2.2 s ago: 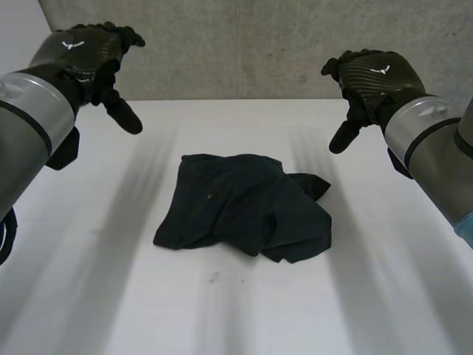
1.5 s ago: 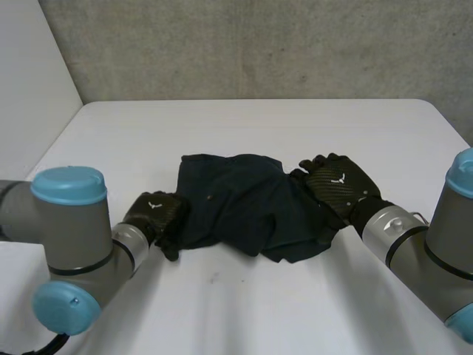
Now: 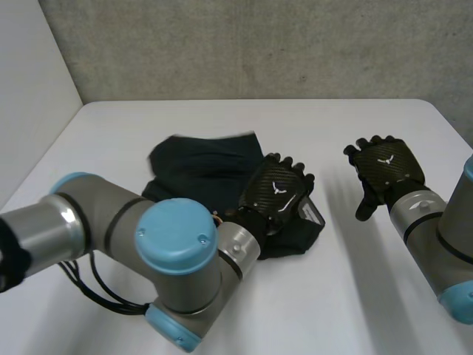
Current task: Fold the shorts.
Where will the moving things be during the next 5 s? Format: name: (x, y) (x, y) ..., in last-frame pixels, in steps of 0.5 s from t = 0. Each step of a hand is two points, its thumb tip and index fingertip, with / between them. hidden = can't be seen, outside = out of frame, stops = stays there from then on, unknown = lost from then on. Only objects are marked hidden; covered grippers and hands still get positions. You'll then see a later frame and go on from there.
dark shorts: (231, 201) (227, 204) (225, 206) (222, 220) (225, 226) (238, 217) (233, 229) (228, 241) (225, 247) (222, 246) (220, 245)
left robot hand: (299, 210)/(311, 178) (176, 197)/(189, 146) (158, 217)/(174, 180) (157, 231)/(174, 194) (154, 237)/(168, 192) (152, 233)/(163, 179) (153, 202)/(164, 165) (154, 171)/(164, 151) (155, 163)/(167, 149) (159, 162)/(170, 148) (162, 161)/(173, 147)
right robot hand: (361, 217)/(346, 152) (308, 197)/(285, 138) (270, 193)/(252, 141) (255, 180)/(241, 149) (264, 165)/(250, 148) (304, 152)/(285, 133) (295, 190)/(272, 154) (286, 227)/(259, 175) (285, 277)/(270, 213) (288, 303)/(278, 225) (283, 304)/(272, 244)

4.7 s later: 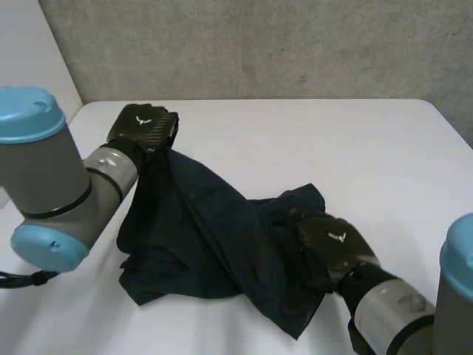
dark shorts: (220, 244) (220, 245) (237, 222) (242, 121) (244, 145) (246, 204) (247, 253) (242, 260) stops
left robot hand: (161, 160)/(171, 145) (163, 162)/(174, 149) (162, 164)/(173, 149) (153, 67)/(162, 50) (157, 129)/(166, 112) (165, 238)/(176, 219) (171, 308)/(186, 280) (174, 226)/(201, 155) (183, 213)/(205, 161) (192, 200)/(209, 166) (192, 195)/(207, 168)
right robot hand: (290, 305)/(276, 220) (279, 304)/(270, 260) (314, 176)/(303, 156) (331, 44)/(323, 28) (333, 104)/(325, 88) (335, 210)/(324, 194) (337, 296)/(324, 279) (341, 300)/(330, 283) (340, 300)/(327, 282) (338, 299)/(325, 282) (337, 300)/(323, 283)

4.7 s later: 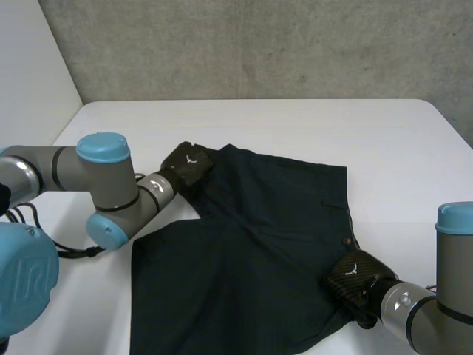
dark shorts: (242, 260) (242, 260) (241, 260) (240, 259) (239, 258) (239, 257) (241, 252) (247, 245) (253, 238) (272, 225) (278, 209)
left robot hand: (195, 195)/(211, 168) (190, 195)/(205, 168) (185, 196)/(200, 169) (175, 207)/(190, 178) (162, 227)/(179, 193) (156, 272)/(177, 224) (163, 335)/(181, 303) (157, 315)/(174, 285) (152, 296)/(166, 267) (185, 197)/(202, 160) (213, 172)/(225, 132)
right robot hand: (337, 299)/(324, 282) (336, 301)/(323, 284) (336, 303)/(323, 286) (336, 303)/(322, 287) (336, 302)/(323, 285) (341, 296)/(328, 274) (348, 288)/(333, 253) (357, 284)/(342, 255) (366, 280)/(352, 257) (364, 214)/(353, 194) (344, 177)/(333, 139)

